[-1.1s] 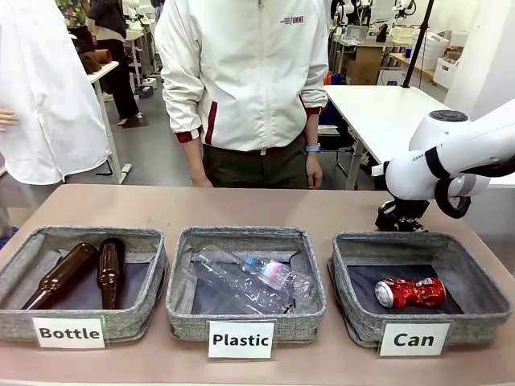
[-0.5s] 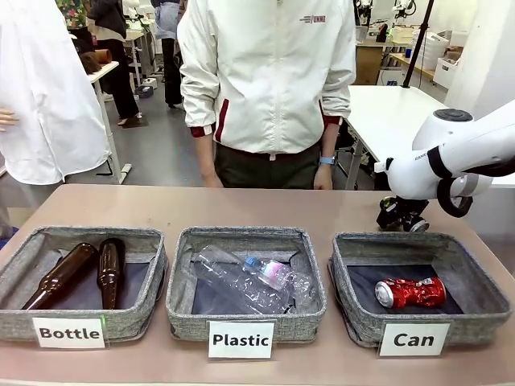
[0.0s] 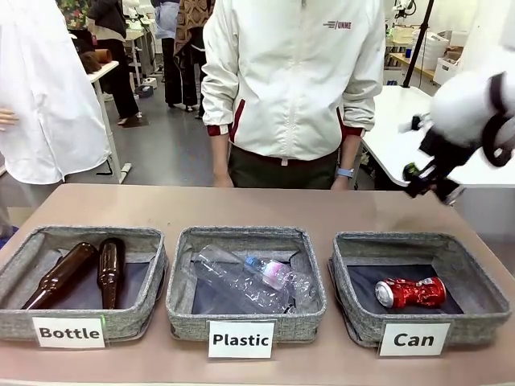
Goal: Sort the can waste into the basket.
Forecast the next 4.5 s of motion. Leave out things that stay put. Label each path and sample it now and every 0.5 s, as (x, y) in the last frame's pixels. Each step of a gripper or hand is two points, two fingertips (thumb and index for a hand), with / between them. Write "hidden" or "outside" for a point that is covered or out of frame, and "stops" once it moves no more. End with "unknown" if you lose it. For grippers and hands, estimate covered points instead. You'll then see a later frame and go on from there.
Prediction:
crushed dark blue and green can: (433, 183) (454, 190) (423, 227) (406, 250) (396, 269) (385, 287) (382, 291) stops
human hand on the left: (233, 195)/(229, 205) (220, 195)/(215, 205) (208, 194)/(203, 204) (204, 194)/(199, 205) stops
human hand on the right: (330, 201)/(336, 210) (315, 203)/(321, 212) (307, 201)/(313, 210) stops
robot's right gripper: (419, 196)/(419, 196) (459, 210)/(459, 210) (422, 250)/(422, 250) (400, 264)/(400, 264) (399, 268)/(410, 290) (393, 252)/(403, 283) (405, 253)/(407, 281) (453, 229)/(462, 225) (453, 183)/(481, 151) (448, 193)/(472, 165)

